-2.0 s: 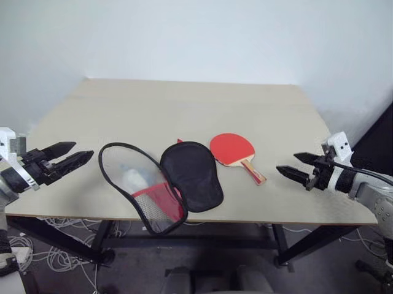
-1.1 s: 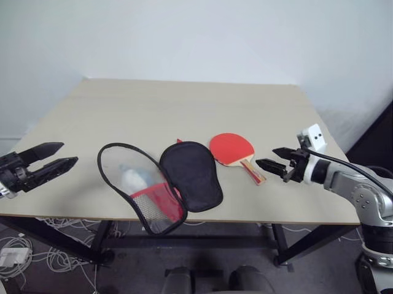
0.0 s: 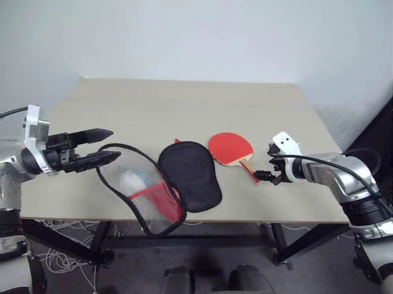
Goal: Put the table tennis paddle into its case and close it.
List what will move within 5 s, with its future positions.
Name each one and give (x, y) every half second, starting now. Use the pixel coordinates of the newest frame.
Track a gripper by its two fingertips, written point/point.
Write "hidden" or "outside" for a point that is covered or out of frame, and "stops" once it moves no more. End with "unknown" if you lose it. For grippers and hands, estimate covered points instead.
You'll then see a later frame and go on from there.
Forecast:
red table tennis paddle: (236, 155) (236, 155) (231, 154) (217, 134) (192, 160) (182, 168) (186, 161) (186, 163) stops
red and black paddle case: (162, 184) (160, 184) (157, 186) (154, 187) (155, 186) (155, 186) (157, 183) stops
white and blue plush zipper charm: (135, 179) (135, 179) (132, 181) (128, 183) (129, 183) (129, 183) (130, 180) stops
left gripper: (114, 132)/(121, 153) (126, 138)/(135, 157) (123, 138)/(133, 156) (120, 140)/(131, 156) (119, 140)/(130, 157) (118, 141)/(129, 157) (117, 142)/(128, 157) (117, 142)/(128, 157) (114, 141)/(125, 156) (109, 138)/(120, 153) (71, 152)/(87, 159)
right gripper: (268, 161)/(254, 173) (257, 155)/(245, 173) (245, 154)/(239, 168) (235, 140)/(226, 153) (214, 161)/(208, 178) (202, 167)/(198, 184) (200, 160)/(195, 178) (200, 157)/(193, 177) (219, 149)/(207, 167) (251, 141)/(233, 153) (275, 151)/(256, 161)

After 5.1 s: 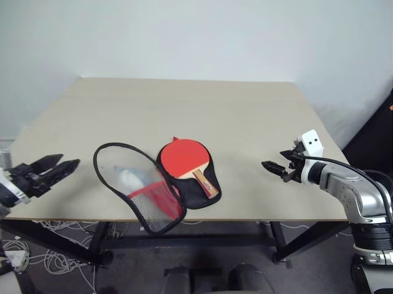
red table tennis paddle: (188, 164) (189, 164) (189, 164) (189, 164) (189, 164) (190, 164) (191, 165) (194, 166) (196, 167) (198, 168) (199, 171)
red and black paddle case: (159, 183) (173, 175) (187, 169) (191, 173) (191, 173) (191, 173) (193, 173) (195, 174) (198, 174) (200, 175) (201, 178)
white and blue plush zipper charm: (133, 179) (135, 180) (136, 181) (137, 181) (137, 181) (138, 181) (140, 180) (144, 179) (149, 177) (154, 176) (157, 176)
left gripper: (63, 154)/(80, 160) (121, 145)/(134, 155) (159, 132)/(175, 139) (178, 135)/(190, 138) (183, 175)/(190, 176) (175, 187)/(182, 189) (178, 190)/(184, 192) (184, 185)/(189, 187) (188, 186)/(193, 187) (191, 188)/(196, 190) (191, 195)/(196, 197)
right gripper: (279, 153)/(261, 162) (280, 150)/(262, 160) (281, 149)/(262, 159) (281, 149)/(263, 159) (280, 154)/(262, 163) (278, 159)/(260, 168) (273, 161)/(257, 175) (268, 165)/(256, 186) (267, 163)/(255, 183) (267, 162)/(254, 181) (266, 161)/(252, 179)

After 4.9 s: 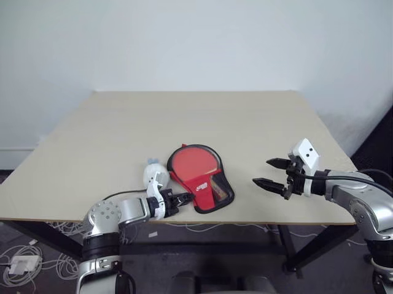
red table tennis paddle: (198, 171) (204, 172) (208, 179) (209, 181) (210, 190) (211, 195) (211, 196) (209, 195) (208, 195) stops
red and black paddle case: (200, 178) (206, 179) (211, 188) (212, 190) (211, 200) (211, 206) (211, 207) (209, 206) (208, 206) stops
white and blue plush zipper charm: (156, 176) (162, 175) (167, 176) (170, 176) (168, 180) (171, 183) (170, 183) (160, 178) (150, 176) stops
left gripper: (190, 194)/(195, 197) (195, 196)/(200, 198) (197, 205)/(203, 208) (198, 207)/(203, 211) (191, 217)/(196, 222) (190, 223)/(195, 228) (188, 221)/(193, 226) (183, 200)/(189, 207) (174, 167)/(183, 181) (147, 156)/(161, 165) (145, 162)/(160, 169)
right gripper: (266, 162)/(252, 179) (264, 158)/(251, 176) (263, 159)/(248, 176) (261, 159)/(247, 177) (259, 160)/(246, 178) (259, 160)/(245, 178) (258, 161)/(244, 178) (255, 161)/(242, 179) (243, 158)/(232, 174) (217, 160)/(214, 165) (208, 170)/(205, 173)

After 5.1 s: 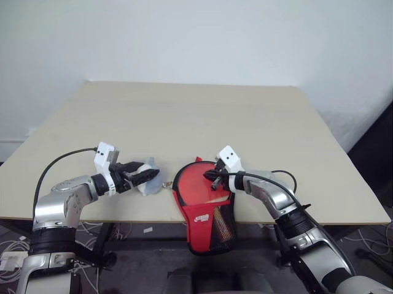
white and blue plush zipper charm: (149, 178) (149, 178) (150, 178) (151, 181) (155, 184) (155, 183) (154, 182) (154, 178) (158, 169) (163, 158) (173, 149)
left gripper: (145, 164)/(160, 170) (138, 157)/(154, 165) (147, 162)/(162, 168) (149, 168)/(163, 175) (154, 178)/(169, 184) (155, 175)/(170, 181) (155, 174)/(168, 178) (156, 172)/(164, 173) (158, 162)/(166, 164) (163, 152)/(171, 154) (172, 144)/(180, 146)
right gripper: (206, 171)/(203, 175) (195, 179)/(192, 183) (197, 173)/(195, 177) (205, 178)/(203, 182) (204, 181)/(201, 185) (201, 181)/(198, 185) (193, 181)/(190, 185) stops

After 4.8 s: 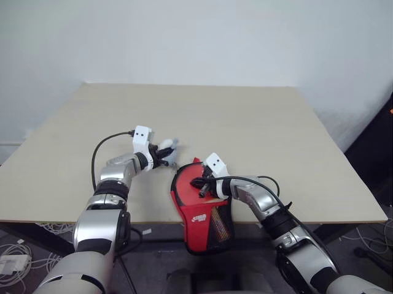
white and blue plush zipper charm: (166, 153) (182, 145) (200, 146) (207, 161) (206, 166) (203, 166) (204, 166) (204, 167) (203, 167) (202, 167) (203, 162)
left gripper: (166, 147)/(174, 149) (181, 140)/(188, 142) (197, 141)/(205, 144) (208, 155)/(212, 161) (207, 155)/(209, 172) (201, 160)/(205, 179) (201, 173)/(208, 189) (203, 184)/(210, 195) (205, 185)/(210, 192) (207, 185)/(210, 189) (206, 181)/(208, 184)
right gripper: (193, 179)/(190, 183) (193, 179)/(190, 183) (193, 179)/(190, 183) (192, 180)/(190, 184) (191, 181)/(189, 184) (203, 175)/(198, 182) (223, 164)/(213, 177) (239, 156)/(226, 172) (224, 157)/(212, 174) (208, 158)/(198, 177) (206, 154)/(199, 169)

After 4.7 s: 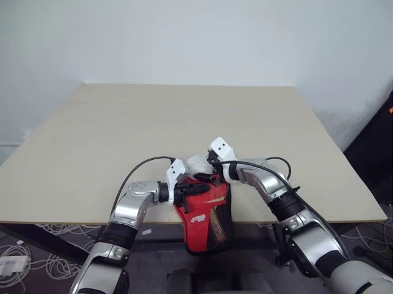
red table tennis paddle: (202, 196) (203, 195) (204, 195) (206, 196) (207, 197) stops
red and black paddle case: (203, 207) (203, 206) (204, 206) (206, 207) (207, 208) stops
white and blue plush zipper charm: (201, 166) (205, 159) (212, 152) (232, 159) (250, 168) (265, 191) (268, 221) (271, 252) (264, 264) (250, 261) (236, 255)
left gripper: (208, 186)/(210, 189) (205, 178)/(207, 181) (203, 171)/(205, 174) (205, 174)/(207, 176) (208, 176)/(210, 178) (211, 177)/(213, 180) (212, 178)/(215, 180) (213, 178)/(216, 181) (214, 178)/(217, 180) (213, 176)/(216, 178) (205, 172)/(208, 174)
right gripper: (204, 157)/(194, 175) (207, 152)/(202, 165) (213, 146)/(212, 156) (234, 153)/(231, 163) (254, 163)/(251, 172) (269, 188)/(267, 197) (275, 218)/(273, 228) (281, 249)/(279, 260) (276, 260)/(274, 272) (261, 225)/(257, 240) (242, 156)/(232, 175)

